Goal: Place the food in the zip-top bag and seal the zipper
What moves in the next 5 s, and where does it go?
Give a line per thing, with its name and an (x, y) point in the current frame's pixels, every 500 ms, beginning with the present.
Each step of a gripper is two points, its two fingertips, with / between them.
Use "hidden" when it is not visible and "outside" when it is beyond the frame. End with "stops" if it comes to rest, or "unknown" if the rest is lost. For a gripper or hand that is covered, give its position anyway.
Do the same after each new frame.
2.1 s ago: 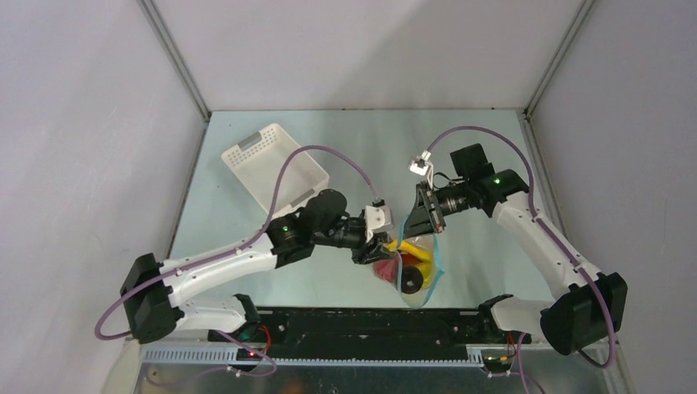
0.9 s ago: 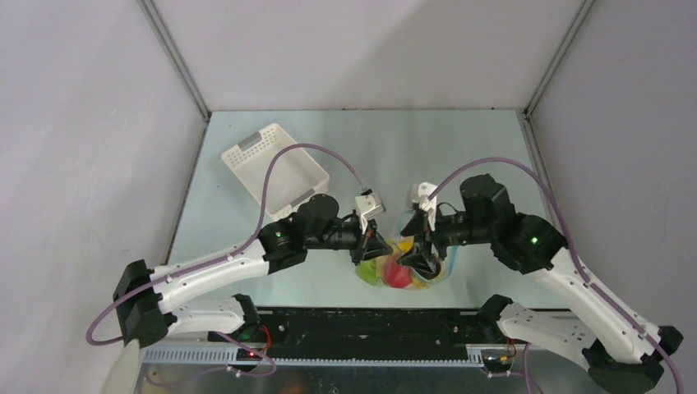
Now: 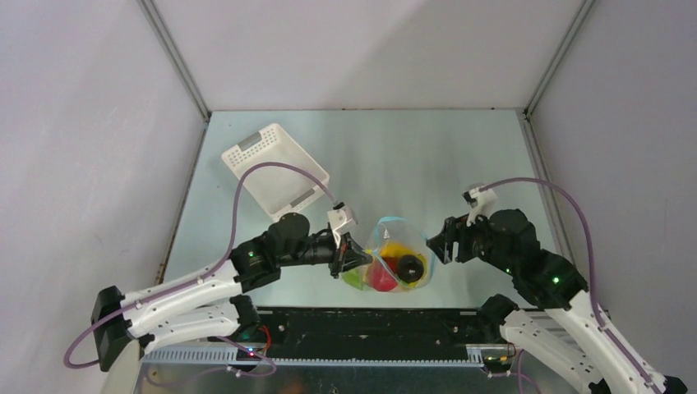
clear zip-top bag with blue zipper: (390, 258) (390, 259) (391, 260) (400, 257) (406, 258) stops
green toy vegetable: (353, 278) (353, 278) (354, 277) (363, 271) (366, 268) (365, 269) (364, 269) (363, 270) (360, 269) (360, 271) (364, 275)
robot's right gripper: (426, 242)/(446, 234) (420, 245)/(435, 239) (438, 238)/(438, 238) (440, 230)/(441, 230) (424, 230)/(443, 215) (372, 259)/(376, 235) (364, 255)/(365, 236) (364, 251)/(364, 250) stops

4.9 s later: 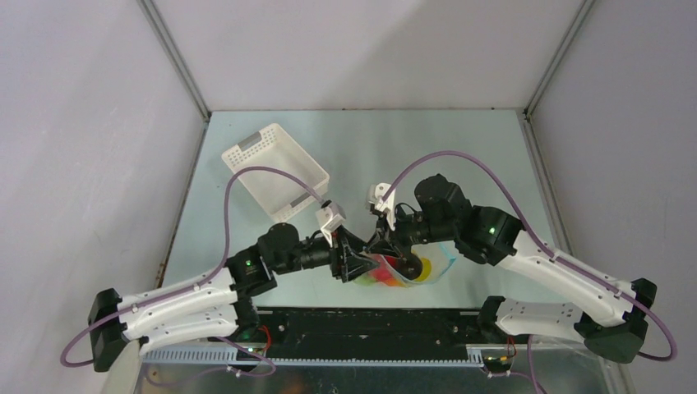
clear zip-top bag with blue zipper: (404, 262) (402, 263) (399, 263) (392, 264) (390, 263) (382, 261) (378, 260) (375, 259) (370, 257) (367, 256) (364, 256)
red toy fruit: (383, 270) (382, 270) (380, 270) (371, 269) (370, 267) (366, 265) (363, 261) (360, 259) (357, 257) (355, 256) (351, 256)
dark round toy fruit: (408, 267) (408, 266) (408, 264) (401, 263) (398, 260) (393, 256) (389, 254) (385, 251) (380, 248) (376, 246) (372, 245)
yellow toy banana: (394, 258) (392, 260) (390, 261) (383, 263) (378, 263) (360, 259) (352, 256) (347, 253) (346, 250) stops
green toy vegetable: (365, 275) (361, 276) (358, 276) (351, 275) (348, 273) (343, 271) (341, 267) (339, 265) (337, 263) stops
orange toy mango: (395, 278) (394, 278) (393, 279) (383, 281) (383, 280) (378, 280) (376, 279) (373, 278) (372, 278) stops
yellow toy starfruit: (420, 268) (420, 268) (419, 269) (411, 271) (407, 271) (400, 270) (397, 269) (394, 267) (390, 266) (387, 265) (383, 264)
robot's left gripper: (372, 247)/(380, 262) (383, 256)/(383, 256) (376, 253)/(376, 253) (367, 250)/(367, 250) (362, 245)/(362, 245) (355, 241)/(355, 241) (342, 235)/(342, 235) (335, 231)/(335, 231) (328, 229)/(328, 229) (324, 228)/(324, 228) (318, 227)/(318, 227)
robot's right gripper: (366, 248)/(366, 247) (370, 244)/(370, 243) (367, 245)/(368, 244) (367, 249)/(367, 248) (372, 245)/(372, 244) (388, 247)/(388, 246) (393, 246)/(393, 244) (396, 246)/(397, 245) (402, 247)/(403, 246) (407, 248)/(408, 247) (409, 247)/(409, 246)

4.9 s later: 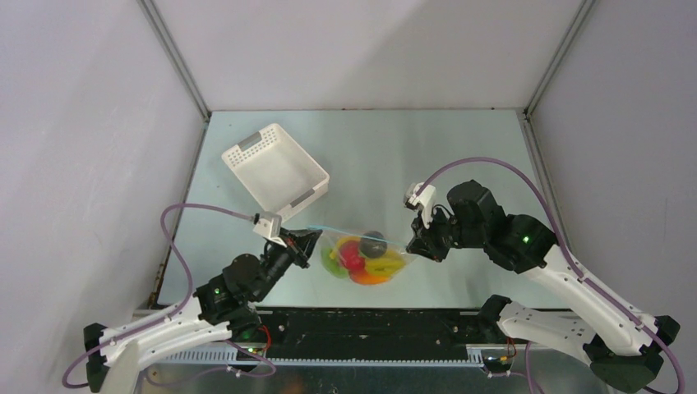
clear zip-top bag with blue zipper: (364, 256) (362, 255) (366, 255) (369, 256) (370, 257) (373, 257) (439, 207) (486, 190) (457, 190) stops
red toy fruit: (352, 256) (347, 255) (354, 256) (357, 258) (357, 259) (358, 258) (426, 210) hidden (450, 174) stops
dark round toy fruit: (372, 245) (370, 244) (375, 242) (378, 245) (379, 247) (379, 249) (448, 201) hidden (435, 192) stops
yellow toy banana: (342, 247) (340, 246) (344, 246) (347, 246) (347, 247) (348, 247) (420, 206) hidden (476, 176) stops
green toy vegetable: (332, 262) (330, 261) (335, 262) (339, 263) (339, 263) (340, 261) (409, 214) hidden (466, 174) stops
orange toy mango: (368, 276) (366, 275) (371, 275) (373, 277) (373, 279) (372, 278) (433, 235) hidden (490, 183) stops
yellow toy starfruit: (383, 264) (381, 263) (388, 261) (390, 265) (390, 269) (390, 269) (453, 227) (482, 200) (455, 211) stops
robot's left gripper: (319, 227)/(319, 227) (317, 227)/(317, 227) (322, 230)/(322, 230) (329, 231)/(329, 231) (331, 231)/(331, 231) (330, 231)/(332, 232) (300, 218)/(327, 224) (290, 219)/(318, 221) (281, 222)/(307, 223) (273, 226)/(300, 225) (266, 230)/(293, 223)
robot's right gripper: (409, 247)/(409, 246) (414, 246)/(415, 245) (419, 241)/(420, 240) (412, 256)/(423, 240) (390, 257)/(400, 235) (388, 245)/(388, 245) (456, 191)/(456, 191) (483, 167)/(483, 167) (426, 191)/(428, 190) (402, 198)/(429, 184) (454, 189)/(489, 193)

